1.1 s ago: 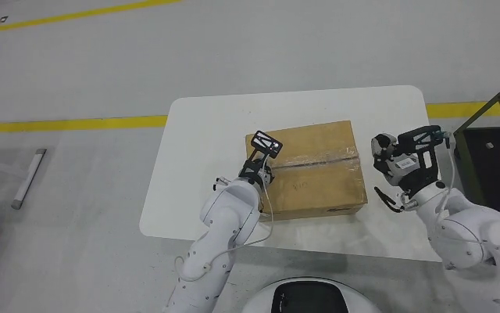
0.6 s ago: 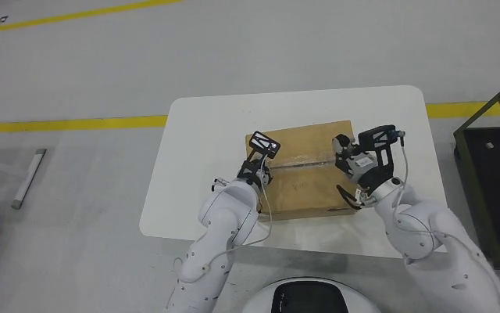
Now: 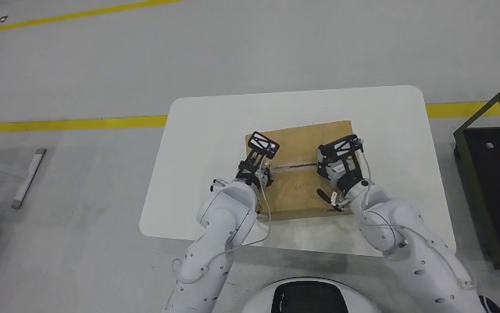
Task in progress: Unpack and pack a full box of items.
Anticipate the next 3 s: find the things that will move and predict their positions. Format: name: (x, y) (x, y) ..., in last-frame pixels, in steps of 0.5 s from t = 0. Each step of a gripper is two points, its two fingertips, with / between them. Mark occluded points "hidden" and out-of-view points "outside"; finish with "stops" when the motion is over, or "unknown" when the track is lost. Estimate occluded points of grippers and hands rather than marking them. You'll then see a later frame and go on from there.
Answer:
robot's left gripper: (253, 156)/(272, 167) (226, 146)/(272, 169) (207, 148)/(256, 166) (200, 142)/(251, 159) (195, 135)/(249, 152) (202, 136)/(256, 156) (201, 151)/(253, 168)
robot's right gripper: (315, 150)/(316, 150) (315, 147)/(315, 146) (318, 149)/(319, 149) (336, 143)/(336, 143) (398, 130)/(398, 130) (365, 153)/(365, 153) (422, 159)/(423, 159)

